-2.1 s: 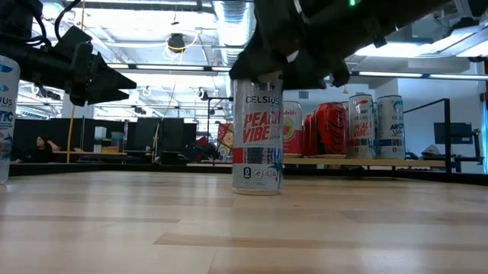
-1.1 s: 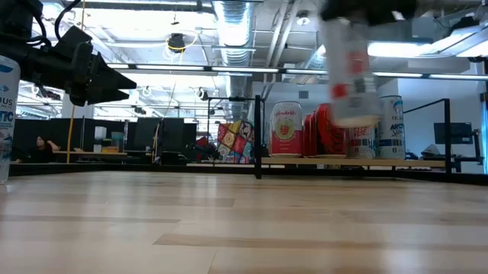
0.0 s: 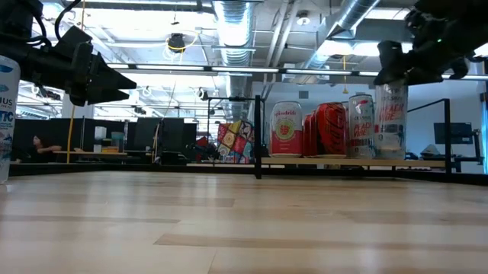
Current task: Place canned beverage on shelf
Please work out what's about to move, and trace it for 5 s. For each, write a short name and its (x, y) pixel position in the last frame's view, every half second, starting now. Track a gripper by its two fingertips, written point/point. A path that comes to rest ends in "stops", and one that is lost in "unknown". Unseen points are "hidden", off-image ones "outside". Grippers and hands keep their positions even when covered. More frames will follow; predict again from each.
Celsius Peach Vibe can: (391, 119) (378, 120) (372, 123) (369, 123) stops
robot's right gripper: (375, 78)/(395, 80) (360, 88)/(379, 87) (354, 95)/(374, 95) (351, 100)/(371, 99) (349, 100)/(369, 100) (346, 101)/(371, 101) (337, 80)/(360, 82) (336, 54)/(358, 57) (361, 75)/(361, 75) (371, 88)/(371, 88) (372, 95)/(372, 95)

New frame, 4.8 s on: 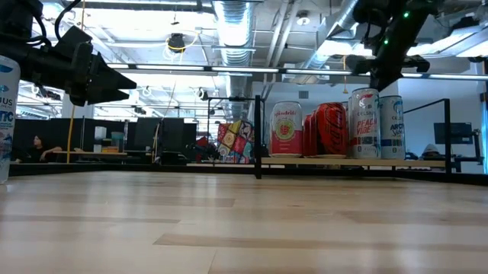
robot's right gripper: (372, 95)/(372, 95) (372, 96)/(372, 96) (370, 104)/(370, 104) (368, 87)/(368, 87) (349, 77)/(350, 77) (349, 91)/(349, 91) (355, 94)/(355, 94) (350, 85)/(350, 85) (295, 16)/(296, 16) outside outside

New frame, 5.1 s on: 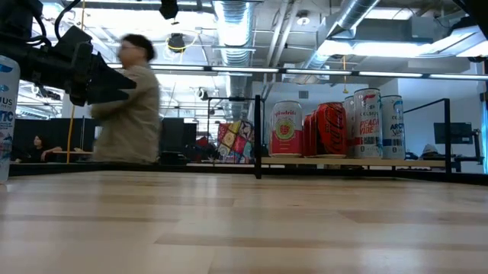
Celsius Arctic Vibe can: (2, 119) (2, 119) (2, 119) (2, 119) (2, 119) (2, 119) (2, 119) (2, 119) (2, 119) (33, 95) (112, 89)
robot's left gripper: (129, 94)/(135, 86) (129, 94)/(135, 85) (125, 101)/(136, 81) (117, 60)/(112, 33) (57, 53)/(24, 2) (36, 63)/outside (36, 60)/outside (22, 87)/outside (17, 89)/outside (45, 73)/(4, 57) (127, 52)/(98, 37)
robot's right gripper: outside outside outside outside outside outside outside outside (85, 18)/(87, 19) (180, 1)/(180, 2) (277, 17)/(277, 18)

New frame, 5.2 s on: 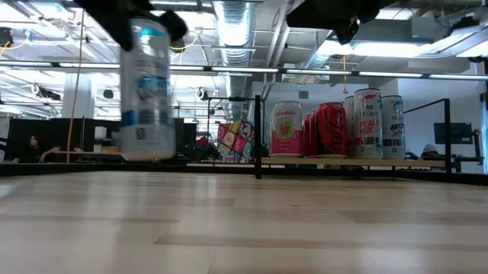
Celsius Arctic Vibe can: (147, 90) (180, 111) (193, 116) stops
robot's left gripper: (159, 60)/(132, 45) (199, 78)/(170, 63) (212, 77)/(167, 51) (180, 43)/(145, 17) (137, 41)/(97, 7) (124, 53)/(84, 18) (120, 69)/(83, 38) (121, 72)/(82, 47) stops
robot's right gripper: (287, 21)/(287, 22) (288, 24)/(288, 25) (286, 24)/(286, 25) (286, 24)/(286, 25) outside outside outside outside (168, 9)/(187, 30) outside/(196, 12) outside/(197, 19)

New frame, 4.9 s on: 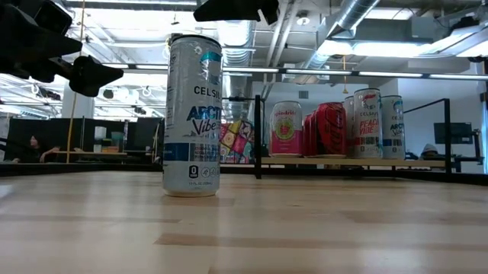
robot's right gripper: outside/(197, 20) (182, 28)/(203, 46) (177, 29)/(198, 50) (182, 40)/(202, 60) outside/(186, 20) outside/(193, 20) (178, 34)/(205, 57) (176, 33)/(204, 61) (180, 42)/(207, 67) (171, 70)/(198, 87) (175, 53)/(201, 73)

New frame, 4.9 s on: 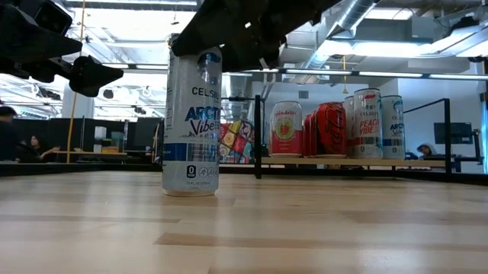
Celsius Arctic Vibe can: (192, 116) (204, 108) (334, 82) (400, 90) (415, 100) (418, 107) (416, 116) (412, 119) (409, 122) stops
robot's right gripper: (175, 53)/(200, 73) (190, 54)/(209, 65) (306, 23)/(316, 31) (381, 57)/(393, 59) (401, 71)/(417, 71) (406, 75)/(425, 76) (401, 87)/(421, 86) (395, 95)/(415, 92) (392, 101)/(413, 99) (391, 102)/(416, 100) (386, 101)/(416, 99)

